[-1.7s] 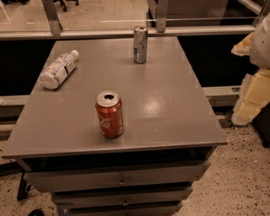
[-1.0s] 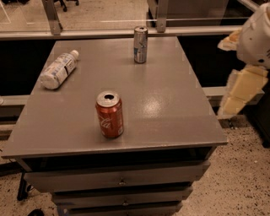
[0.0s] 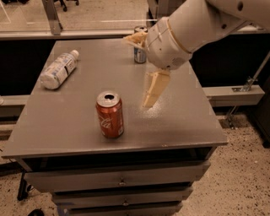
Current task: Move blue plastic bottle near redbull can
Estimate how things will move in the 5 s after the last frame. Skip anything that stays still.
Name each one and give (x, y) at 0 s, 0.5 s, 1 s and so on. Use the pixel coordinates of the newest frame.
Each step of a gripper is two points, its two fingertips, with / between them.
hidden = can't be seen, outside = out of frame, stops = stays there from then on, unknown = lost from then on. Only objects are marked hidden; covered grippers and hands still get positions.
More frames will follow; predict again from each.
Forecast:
robot gripper: (124, 39)/(146, 108) (120, 38)/(146, 106) (101, 41)/(137, 100) (77, 44)/(124, 91) (58, 46)/(110, 83) (43, 47)/(94, 82) (33, 52)/(85, 84) (29, 58)/(80, 87) (28, 59)/(79, 85) (32, 60)/(77, 81) (43, 65)/(73, 80)

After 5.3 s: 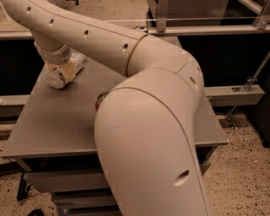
clear plastic bottle with blue-white label: (66, 70) (73, 69) (75, 65) (86, 61) (105, 56) (123, 49) (130, 46) (136, 51) (140, 55) (141, 57) (138, 57)
robot gripper: (50, 69)/(71, 80) (56, 66)/(77, 80) (59, 61)/(79, 76) (69, 57)/(90, 74) (88, 51)/(107, 71) (106, 44)/(123, 64) (115, 40)/(131, 60) (123, 45)/(138, 64) (127, 49)/(142, 67) (129, 51)/(143, 70) (127, 51)/(142, 70)

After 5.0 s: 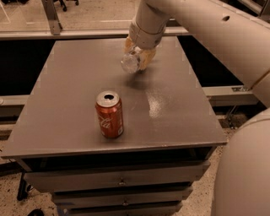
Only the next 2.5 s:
clear plastic bottle with blue-white label: (138, 57) (135, 60) (131, 73) stops
robot gripper: (127, 51)/(142, 70) (121, 46)/(144, 70) (112, 37)/(156, 75) (114, 30)/(158, 75) (126, 14)/(164, 72) (136, 2)/(169, 69)

